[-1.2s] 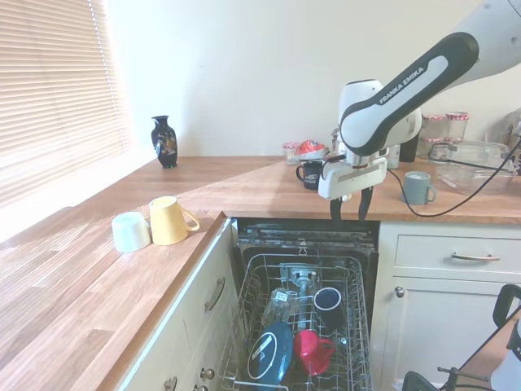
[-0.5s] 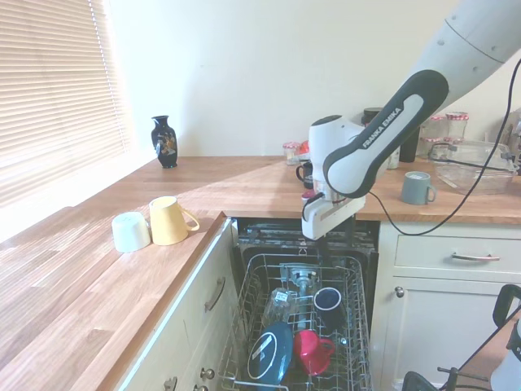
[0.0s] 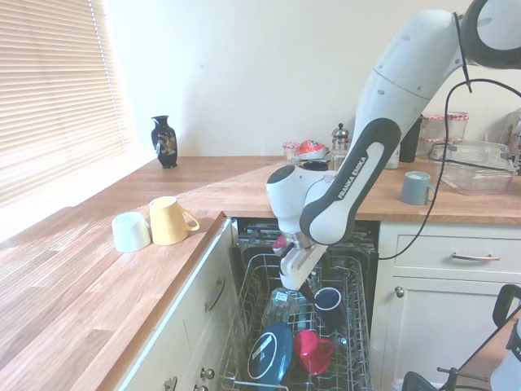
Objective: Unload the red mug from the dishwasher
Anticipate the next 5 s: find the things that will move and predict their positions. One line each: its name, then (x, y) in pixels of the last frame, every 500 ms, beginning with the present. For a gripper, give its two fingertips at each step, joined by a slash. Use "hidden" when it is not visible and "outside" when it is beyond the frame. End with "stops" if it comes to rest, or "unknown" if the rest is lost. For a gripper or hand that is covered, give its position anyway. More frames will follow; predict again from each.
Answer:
red mug: (313, 352) (313, 352) (313, 352) (313, 352) (313, 352) (312, 352) (311, 351) (309, 350) (300, 327) (286, 282) (278, 216)
robot gripper: (313, 303)/(328, 276) (316, 328)/(330, 300) (319, 344)/(330, 315) (321, 356)/(329, 328) (322, 364)/(329, 337) (323, 364)/(327, 341) (322, 360)/(325, 344) (321, 357)/(323, 347) (314, 332)/(317, 326) (304, 289)/(307, 283) (291, 226)/(297, 221)

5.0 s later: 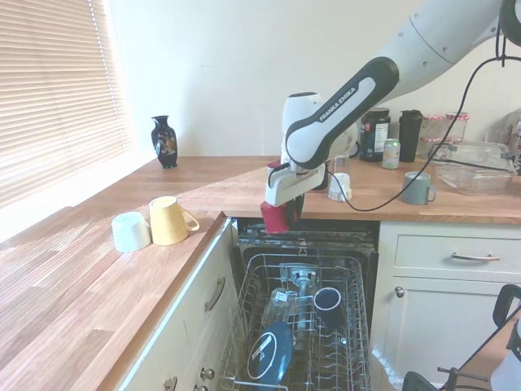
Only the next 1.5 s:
red mug: (278, 216) (283, 208) (288, 201) (293, 193)
robot gripper: (291, 226)/(297, 221) (294, 219)/(300, 216) (297, 213)/(302, 210) (300, 207)/(304, 205)

